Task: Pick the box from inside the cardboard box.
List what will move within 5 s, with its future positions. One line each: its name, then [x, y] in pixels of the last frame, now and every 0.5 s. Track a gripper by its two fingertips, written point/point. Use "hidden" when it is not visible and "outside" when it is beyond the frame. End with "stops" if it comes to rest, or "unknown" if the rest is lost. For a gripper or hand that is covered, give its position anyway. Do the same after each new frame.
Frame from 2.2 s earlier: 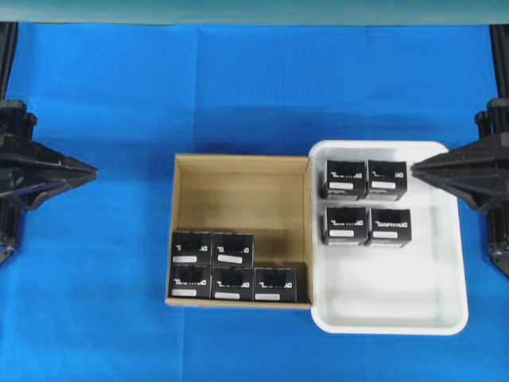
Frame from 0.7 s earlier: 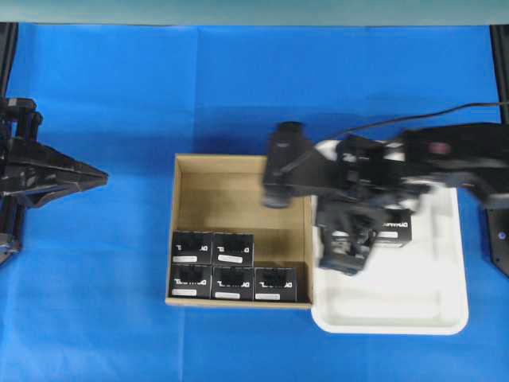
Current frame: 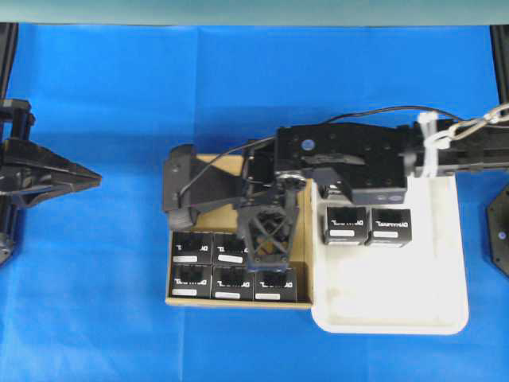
small black box with white label: [233, 249] [233, 249] [233, 249] [235, 244] [240, 230] [243, 222] [244, 224] [246, 217] [252, 201] [347, 237] [365, 271]
robot's left gripper: [100, 178]/[100, 178] [77, 181]/[77, 181] [77, 176]/[77, 176] [77, 175]/[77, 175] [77, 175]/[77, 175] [77, 176]/[77, 176] [77, 175]/[77, 175] [79, 171]/[79, 171] stops
robot's right gripper: [251, 230]/[250, 216] [229, 258]/[225, 205] [223, 270]/[221, 219] [225, 268]/[224, 219] [233, 253]/[232, 204] [238, 239]/[236, 192] [240, 247]/[238, 201] [237, 239]/[236, 209] [249, 220]/[247, 186] [340, 255]/[335, 218] [357, 289]/[351, 254]

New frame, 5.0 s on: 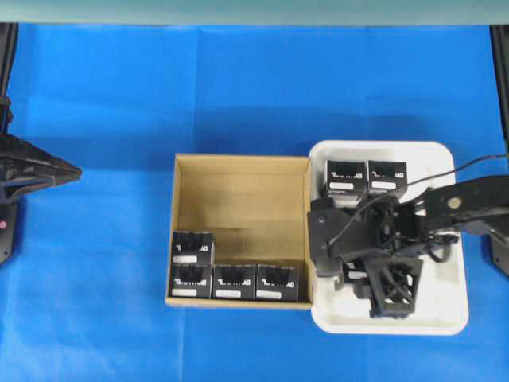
small black box with white label: [365, 271] [352, 273] stops
robot's right gripper: [357, 289]/[352, 254] [346, 290]/[342, 257] [345, 290]/[342, 257] [341, 297]/[337, 249] [337, 298]/[335, 249] [338, 284]/[336, 229] [373, 255]/[365, 193] [435, 236]/[420, 170] [461, 228]/[444, 160] [460, 225]/[445, 157] [472, 224]/[455, 157]

